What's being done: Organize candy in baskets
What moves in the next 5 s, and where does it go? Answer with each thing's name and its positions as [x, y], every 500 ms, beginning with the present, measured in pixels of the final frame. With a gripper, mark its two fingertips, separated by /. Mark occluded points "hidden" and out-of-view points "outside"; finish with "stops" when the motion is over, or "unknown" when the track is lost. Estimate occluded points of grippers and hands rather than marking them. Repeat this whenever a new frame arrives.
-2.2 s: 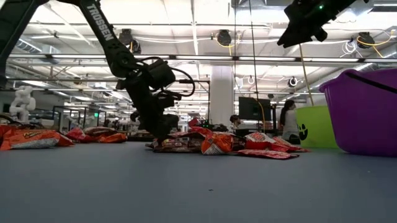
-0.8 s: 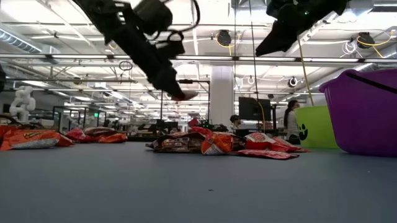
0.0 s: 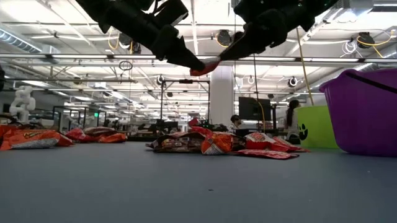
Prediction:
small red candy packet: [205, 67] [207, 64] [207, 63] [214, 65] [249, 76] [285, 86] [306, 93] hidden hidden hidden hidden
robot's left gripper: [204, 67]/[204, 67] [207, 62]/[207, 61] [207, 62]/[207, 61] [201, 68]/[202, 69] [181, 95]/[182, 97] [178, 101]/[179, 104] [179, 100]/[180, 102] [177, 105]/[178, 106] [164, 110]/[169, 112] [176, 119]/[180, 122] [175, 137]/[178, 140]
robot's right gripper: [222, 55]/[217, 58] [215, 62]/[209, 61] [211, 64]/[210, 63] [216, 60]/[215, 60] [262, 63]/[263, 62] [307, 88]/[308, 87] [310, 95]/[314, 94] [301, 76]/[308, 74] [290, 68]/[296, 68] stops

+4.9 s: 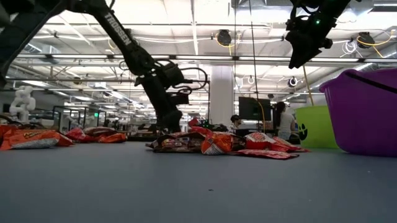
small red candy packet: hidden hidden hidden hidden [198, 76] [202, 62] [205, 55] [208, 49] [218, 51] [249, 58] [292, 79]
robot's left gripper: [177, 135]/[180, 138] [175, 139]/[177, 141] [177, 139]/[178, 140] [184, 110]/[185, 110] [192, 75]/[193, 75] [202, 60]/[202, 60] [204, 55]/[205, 54] [205, 53]/[205, 53] [202, 58]/[203, 57] [190, 75]/[192, 75] [191, 74]/[192, 75]
robot's right gripper: [290, 68]/[296, 68] [290, 68]/[296, 68] [290, 68]/[296, 68] [275, 58]/[279, 60] [251, 41]/[251, 45] [229, 53]/[228, 55] [212, 48]/[210, 47] [211, 47]/[211, 46] [213, 47]/[213, 47] [253, 54]/[254, 54] [296, 78]/[296, 78]

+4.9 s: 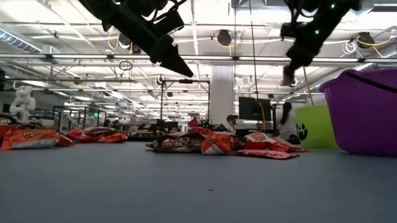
small red candy packet: [288, 75] [308, 97] hidden hidden hidden hidden hidden hidden hidden hidden hidden
red and white candy packet: hidden hidden hidden hidden hidden hidden hidden hidden [181, 113] [186, 94] [192, 70]
robot's left gripper: [191, 74]/[192, 75] [191, 74]/[192, 75] [191, 74]/[192, 75] [180, 93]/[183, 95] [174, 119]/[177, 123] [173, 134]/[176, 138] [175, 139]/[177, 141] [176, 139]/[176, 139] [177, 118]/[177, 118] [182, 92]/[182, 92] [189, 70]/[189, 70]
robot's right gripper: [289, 74]/[290, 73] [307, 95]/[308, 95] [309, 102]/[312, 100] [298, 78]/[304, 77] [292, 72]/[299, 71] [293, 72]/[299, 71] [293, 72]/[299, 71] [293, 72]/[299, 71] [285, 70]/[290, 70] [260, 45]/[262, 48] [232, 36]/[233, 41]

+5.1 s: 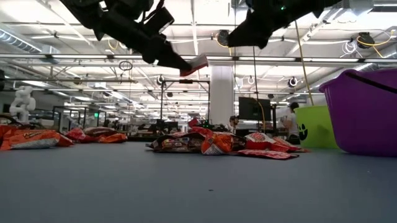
red and white candy packet: [194, 66] [196, 60] [198, 55] [199, 53] [217, 52] [259, 61] [301, 83] [312, 100] hidden hidden hidden
robot's left gripper: [191, 67]/[191, 67] [192, 63]/[192, 63] [195, 56]/[195, 56] [195, 57]/[195, 57] [191, 64]/[191, 64] [186, 73]/[186, 74] [185, 73]/[185, 74] [185, 73]/[186, 74] [185, 94]/[189, 95] [189, 123]/[195, 124] [190, 142]/[197, 143]
robot's right gripper: [226, 40]/[227, 46] [210, 52]/[211, 58] [204, 46]/[204, 50] [204, 48]/[204, 48] [213, 46]/[213, 46] [271, 54]/[272, 54] [304, 85]/[305, 85] [312, 97]/[315, 96] [296, 80]/[303, 79] [286, 67]/[293, 68] [287, 68]/[294, 68]

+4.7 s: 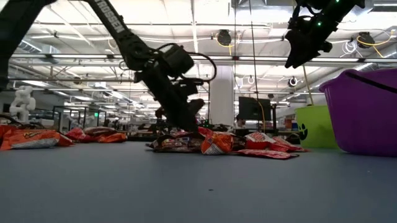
orange candy packet: hidden hidden hidden [199, 105] [201, 76] [204, 68] [204, 66] [203, 65] [204, 66] [231, 64] [275, 73]
robot's left gripper: [190, 132]/[197, 133] [189, 144]/[194, 146] [191, 140]/[193, 141] [202, 100]/[203, 101] [203, 70]/[203, 71] [205, 66]/[205, 67] [206, 63]/[206, 64] [206, 63]/[206, 64] [205, 63]/[207, 67] [195, 84]/[196, 89] [195, 86]/[196, 90]
robot's right gripper: [286, 67]/[293, 68] [287, 68]/[294, 68] [280, 63]/[286, 65] [259, 42]/[261, 47] [237, 49]/[239, 55] [215, 56]/[216, 63] [209, 53]/[210, 59] [209, 56]/[209, 56] [210, 56]/[210, 56] [236, 55]/[236, 55] [281, 67]/[281, 67]

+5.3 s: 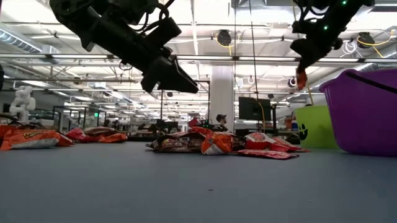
orange and white candy packet: hidden hidden hidden hidden hidden hidden hidden hidden [192, 93] [197, 84] [197, 84]
robot's left gripper: [196, 86]/[197, 90] [197, 86]/[198, 90] [199, 82]/[201, 85] [199, 83]/[200, 86] [181, 111]/[184, 113] [173, 144]/[176, 143] [176, 145]/[176, 145] [183, 116]/[183, 116] [198, 85]/[198, 86] [201, 80]/[201, 80] [201, 79]/[201, 80]
robot's right gripper: [300, 71]/[300, 71] [314, 93]/[314, 93] [308, 98]/[311, 95] [271, 70]/[274, 73] [257, 67]/[257, 71] [253, 64]/[254, 67] [249, 62]/[251, 66] [232, 75]/[233, 78] [210, 73]/[210, 78] [204, 70]/[204, 75] [204, 73]/[203, 75]

